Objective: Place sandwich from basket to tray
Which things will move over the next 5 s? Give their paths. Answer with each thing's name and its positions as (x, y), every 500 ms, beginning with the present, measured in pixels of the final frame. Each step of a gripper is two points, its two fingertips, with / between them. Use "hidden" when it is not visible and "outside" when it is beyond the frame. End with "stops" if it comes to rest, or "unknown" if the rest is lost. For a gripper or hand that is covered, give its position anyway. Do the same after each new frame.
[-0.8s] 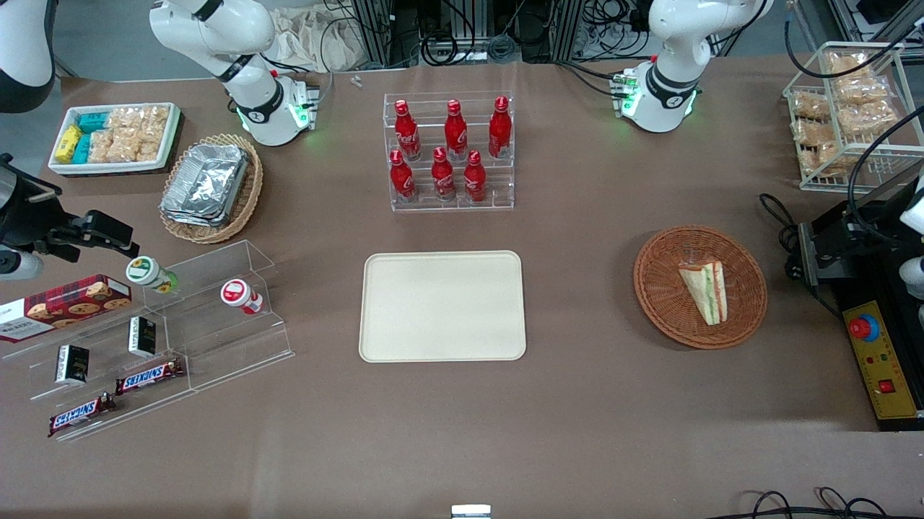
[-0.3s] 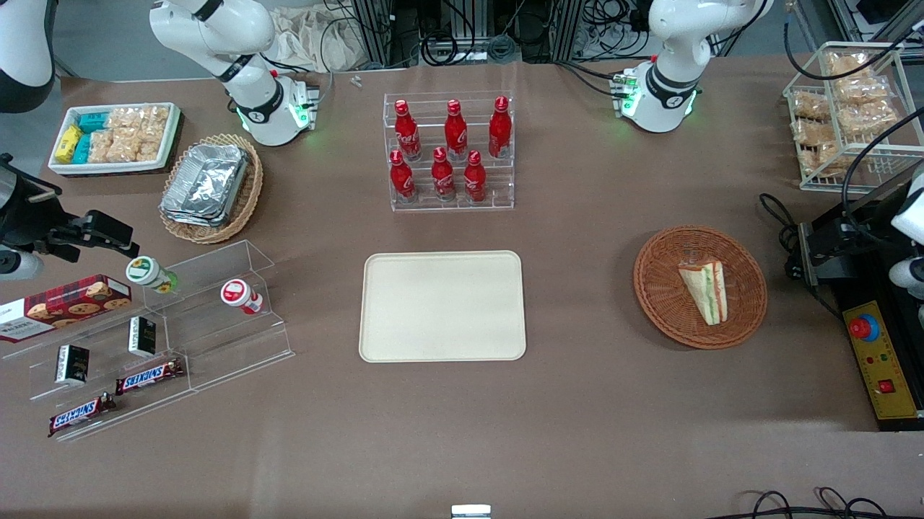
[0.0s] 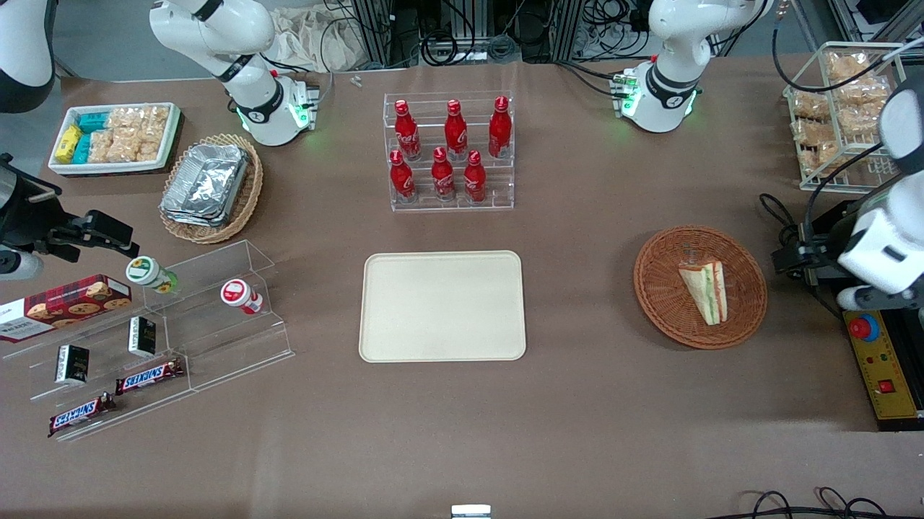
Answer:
wrapped triangular sandwich: (705, 290) (705, 290) (705, 290) (705, 290) (705, 290) (705, 290) (705, 290) (721, 286) (735, 278) (666, 278) (576, 287)
gripper: (779, 270)/(836, 266) (714, 288)/(758, 277) (684, 289)/(722, 277) (688, 290)/(726, 278) (696, 293)/(734, 282) (697, 292)/(736, 280) (692, 290)/(718, 281) (716, 283)/(723, 280) (740, 266)/(748, 264) (666, 266)/(674, 266) (560, 268)/(567, 268)

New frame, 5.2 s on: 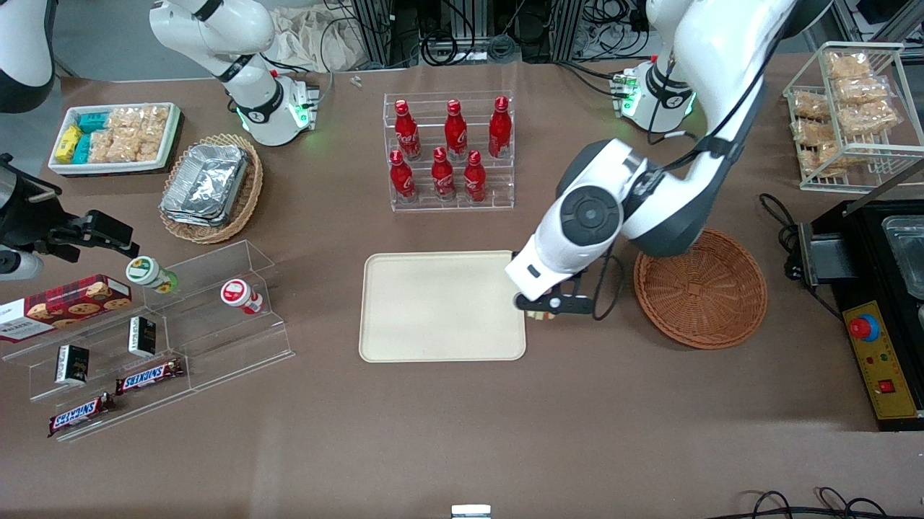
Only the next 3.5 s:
wrapped triangular sandwich: (540, 291) hidden (501, 313) stops
gripper: (535, 275)/(542, 275) (502, 296)/(508, 297) (496, 306)/(507, 307) (505, 313)/(545, 314) (629, 298)/(681, 300) (728, 273)/(789, 264) (745, 272)/(805, 261) (771, 271)/(831, 261)

